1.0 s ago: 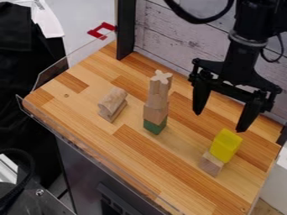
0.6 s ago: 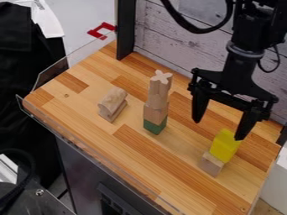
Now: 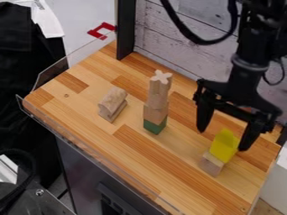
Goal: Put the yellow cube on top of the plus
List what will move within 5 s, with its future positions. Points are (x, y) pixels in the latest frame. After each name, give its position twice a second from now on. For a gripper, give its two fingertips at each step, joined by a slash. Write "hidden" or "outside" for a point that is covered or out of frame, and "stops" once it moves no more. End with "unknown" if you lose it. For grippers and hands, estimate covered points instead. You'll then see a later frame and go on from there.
yellow cube: (226, 145) (225, 146) (225, 139) (221, 116) (196, 60) (171, 45) (161, 55) (159, 54) (161, 57) (162, 63) (163, 68)
black robot gripper: (201, 132)/(241, 151) (198, 142)/(236, 160) (204, 140)/(235, 154) (204, 120)/(232, 131) (179, 64)/(209, 73) (154, 50)/(184, 56) (144, 59)/(173, 65) (143, 59)/(172, 65) (144, 62)/(174, 68) (144, 67)/(175, 73) (143, 72)/(177, 78)

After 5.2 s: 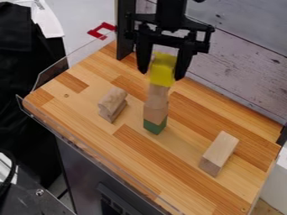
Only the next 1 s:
black robot gripper: (143, 74)/(178, 80) (152, 61)/(193, 71) (160, 49)/(209, 62)

